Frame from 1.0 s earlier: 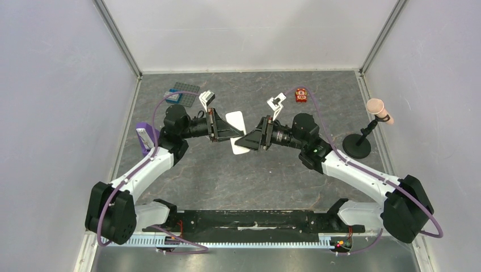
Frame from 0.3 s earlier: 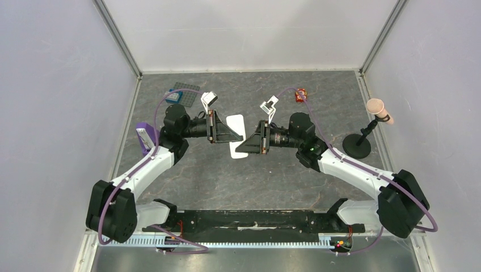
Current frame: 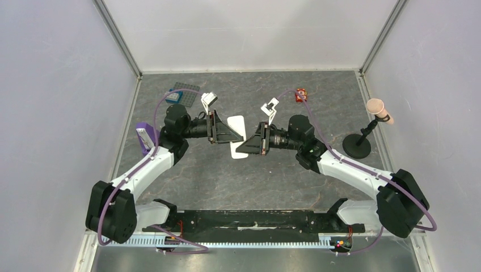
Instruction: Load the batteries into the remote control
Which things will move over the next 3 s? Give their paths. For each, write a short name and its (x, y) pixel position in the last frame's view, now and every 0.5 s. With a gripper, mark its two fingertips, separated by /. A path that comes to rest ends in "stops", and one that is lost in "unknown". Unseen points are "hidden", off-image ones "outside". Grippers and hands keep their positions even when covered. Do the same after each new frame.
white and red remote control: (238, 137) hidden hidden (297, 146) stops
robot's left gripper: (241, 139)/(242, 137) (220, 136)/(231, 134) (214, 141)/(227, 139) (212, 142)/(226, 140) (205, 143)/(220, 139) (188, 148)/(202, 145) (176, 152)/(190, 150)
robot's right gripper: (237, 149)/(238, 148) (271, 142)/(274, 142) (305, 149)/(308, 148) (300, 152)/(306, 150) (288, 152)/(300, 149) (308, 134)/(332, 136) (354, 128)/(378, 137)

